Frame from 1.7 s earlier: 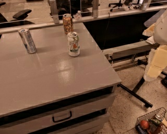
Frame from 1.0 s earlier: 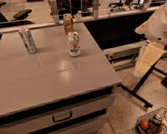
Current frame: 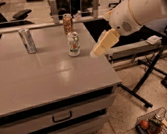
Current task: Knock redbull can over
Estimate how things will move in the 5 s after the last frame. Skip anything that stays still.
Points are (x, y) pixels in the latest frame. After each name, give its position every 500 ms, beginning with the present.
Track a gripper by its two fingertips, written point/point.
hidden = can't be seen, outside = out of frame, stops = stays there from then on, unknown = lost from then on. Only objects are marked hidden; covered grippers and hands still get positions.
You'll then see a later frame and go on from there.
white 7up can: (74, 44) (74, 44) (74, 44) (74, 44) (74, 44) (74, 44) (74, 44) (74, 43) (72, 42) stops
robot gripper with yellow fingers: (93, 55)/(104, 16) (90, 55)/(102, 17) (81, 57)/(98, 21) (70, 59)/(93, 28) (58, 61)/(87, 34) (54, 61)/(82, 34) (48, 62)/(78, 36) (42, 59)/(70, 36) (38, 58)/(65, 35) (34, 57)/(60, 35) (28, 55)/(54, 34)

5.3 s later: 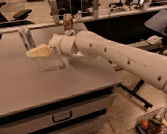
silver and blue Red Bull can: (28, 41) (28, 41) (28, 41) (28, 41) (27, 41) (28, 39) (29, 36) (30, 31) (28, 23) (32, 30) (35, 37)
robot gripper with yellow fingers: (27, 54)/(54, 35) (24, 52)/(52, 34) (21, 50)/(48, 31) (18, 47)/(42, 31) (18, 43)/(29, 34) (19, 41)/(29, 32) (21, 37)/(30, 30) (22, 35)/(30, 23) (20, 30)/(28, 13) (27, 40)/(30, 19) (29, 47)/(32, 26)

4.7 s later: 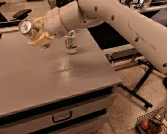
silver and blue Red Bull can: (35, 34) (35, 39) (25, 46) (23, 58) (26, 63) (33, 66) (40, 68) (43, 72) (43, 74) (42, 71) (41, 70)
robot gripper with yellow fingers: (29, 43)/(33, 23) (30, 49)/(32, 28) (23, 57)/(19, 35) (24, 68)/(14, 48) (29, 73)/(17, 55) (36, 75)/(24, 59) (44, 77)/(31, 62) (48, 80)/(33, 66) (54, 83)/(29, 62) (58, 85)/(26, 56) (63, 89)/(39, 50)

